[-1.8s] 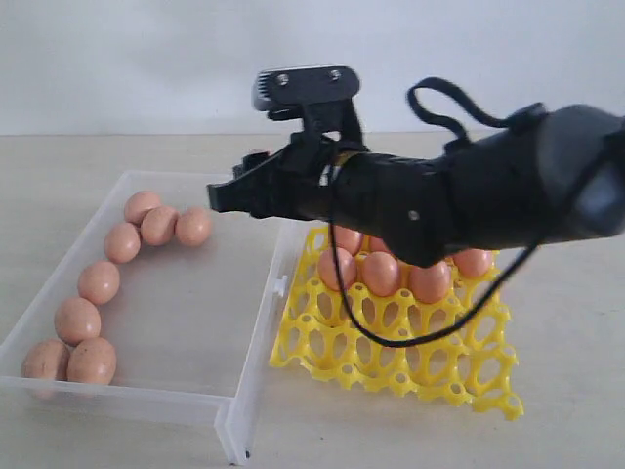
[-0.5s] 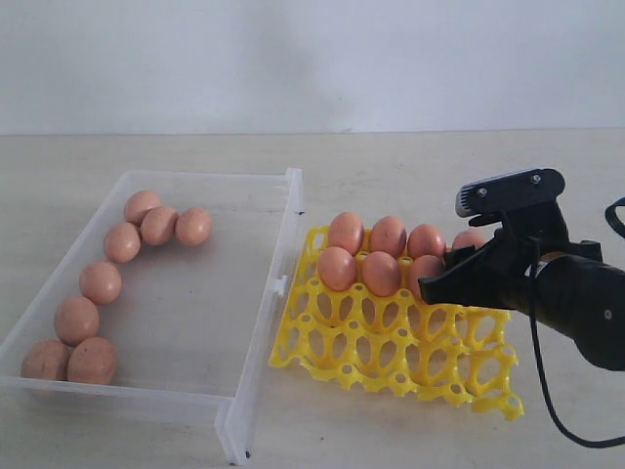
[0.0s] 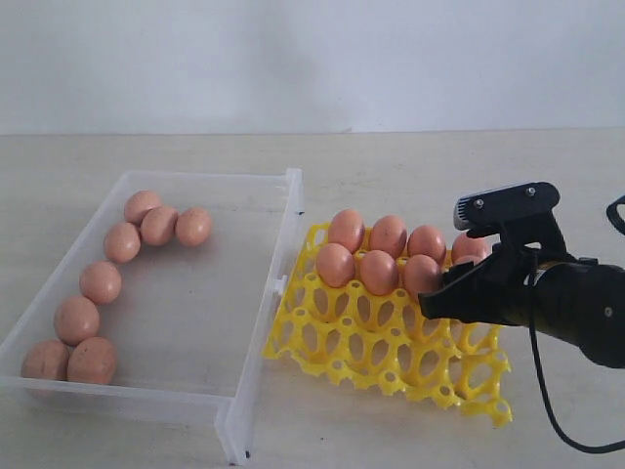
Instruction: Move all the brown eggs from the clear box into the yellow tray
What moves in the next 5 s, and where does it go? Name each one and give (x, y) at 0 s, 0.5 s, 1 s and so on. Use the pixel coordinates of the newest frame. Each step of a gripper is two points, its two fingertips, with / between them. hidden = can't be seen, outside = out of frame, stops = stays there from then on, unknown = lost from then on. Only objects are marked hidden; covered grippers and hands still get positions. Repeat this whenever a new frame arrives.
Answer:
brown egg: (470, 276) (470, 278) hidden hidden hidden hidden hidden (472, 298) (472, 298) hidden hidden
robot's right gripper: (447, 285)/(492, 274) (446, 285)/(491, 276) (445, 289)/(490, 280) (445, 280)/(491, 272) (444, 292)/(490, 284) (444, 297)/(490, 291) (439, 291)/(494, 286) (444, 228)/(500, 225) (171, 196)/(228, 169) (67, 265)/(124, 236) (66, 334)/(124, 304)

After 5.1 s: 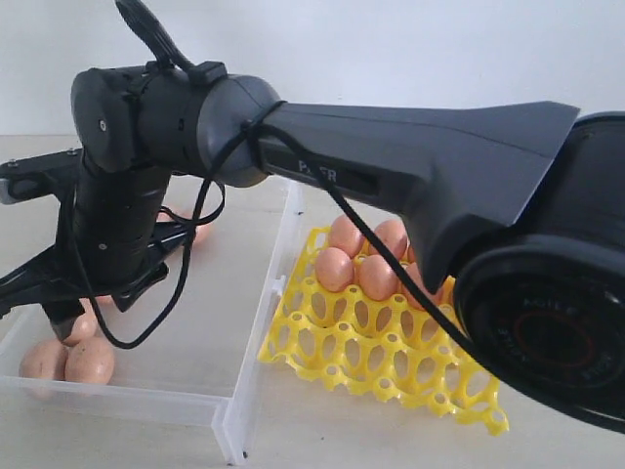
brown egg: (91, 362) (91, 362) (90, 362) (89, 362) (89, 362) (93, 363) (100, 364) hidden hidden (289, 249) (308, 262)
robot's right gripper: (56, 331)/(117, 304) (58, 341)/(123, 331) (58, 336)/(123, 332) (65, 354)/(129, 350) (48, 356)/(112, 355) (58, 365)/(123, 360) (64, 372)/(127, 365) (93, 327)/(145, 312) (73, 249)/(128, 235) (243, 246)/(284, 223) (307, 283)/(345, 259)

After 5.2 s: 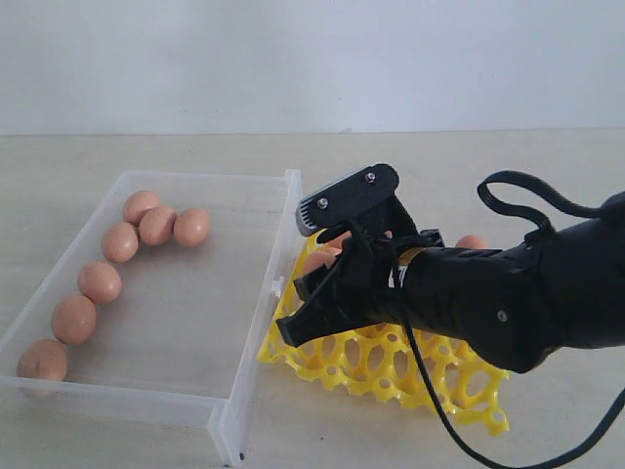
brown egg: (321, 271) (317, 265) (319, 275) (313, 275) (314, 283) (313, 280) (312, 278) (314, 289) (314, 291) hidden (320, 299)
robot's right gripper: (299, 288)/(338, 264) (295, 280)/(334, 257) (296, 285)/(335, 262) (289, 284)/(327, 261) (293, 303)/(331, 280) (290, 293)/(329, 270) (290, 292)/(329, 271) (290, 304)/(334, 281) (288, 302)/(334, 279) (284, 298)/(330, 276) (281, 279)/(330, 262)

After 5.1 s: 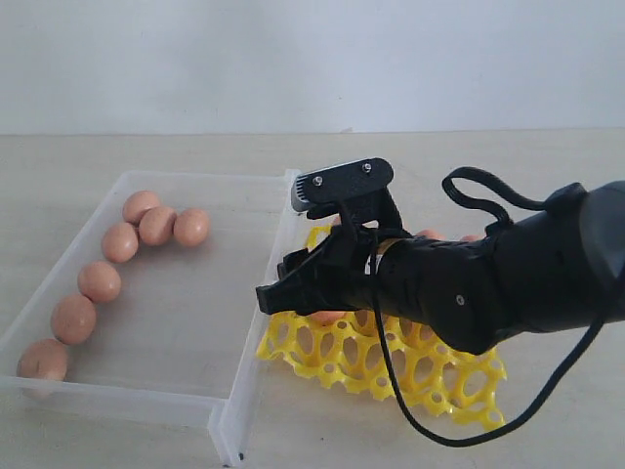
brown egg: (75, 320) (75, 320) (75, 320) (75, 320) (75, 320) (75, 320) (75, 320) (74, 318) (73, 317) (76, 312) (212, 182)
robot's right gripper: (281, 275)/(330, 258) (246, 218)/(300, 202) (43, 233)/(107, 197) (28, 304)/(92, 279) (28, 316)/(92, 298) (24, 306)/(87, 290) (37, 325)/(98, 308) (40, 325)/(99, 309) (41, 321)/(100, 306) (39, 300)/(89, 282) (115, 215)/(162, 187)

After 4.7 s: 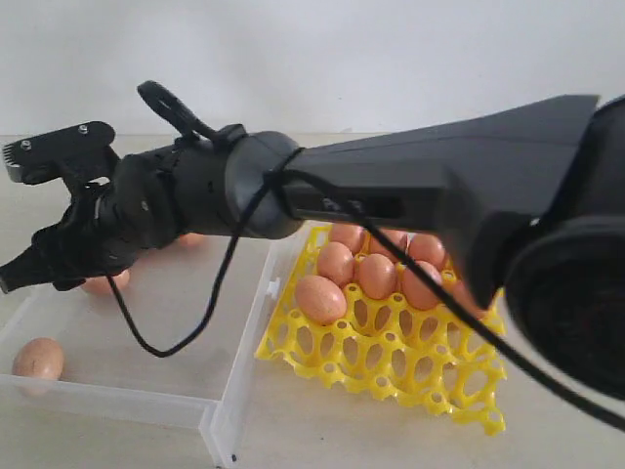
brown egg: hidden (212, 182) (307, 221) (364, 255) (365, 282) (364, 298) (359, 296) (359, 301) (360, 304) (364, 308) (370, 314)
robot's right gripper: (47, 269)/(97, 247) (190, 202)/(236, 174) (331, 257)/(375, 229) (337, 272)/(383, 250) (340, 306)/(384, 285) (335, 317)/(380, 298) (333, 313)/(377, 294) (334, 316)/(378, 297) (336, 319)/(380, 300) (336, 319)/(380, 301) (337, 314)/(388, 296)

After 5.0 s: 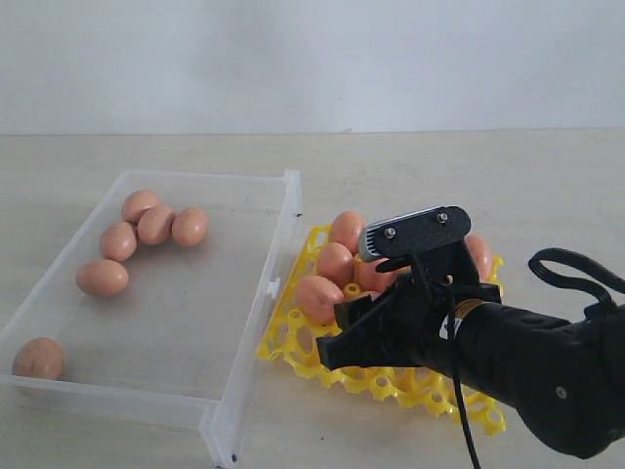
robot's right gripper: (337, 314)/(388, 296) (337, 269)/(391, 254) (232, 202)/(293, 181) (86, 294)/(130, 247) (27, 272)/(65, 224) (64, 293)/(88, 244) (71, 291)/(90, 243) (89, 298)/(108, 252) (84, 307)/(104, 264) (79, 266)/(112, 235) (125, 185)/(168, 163)

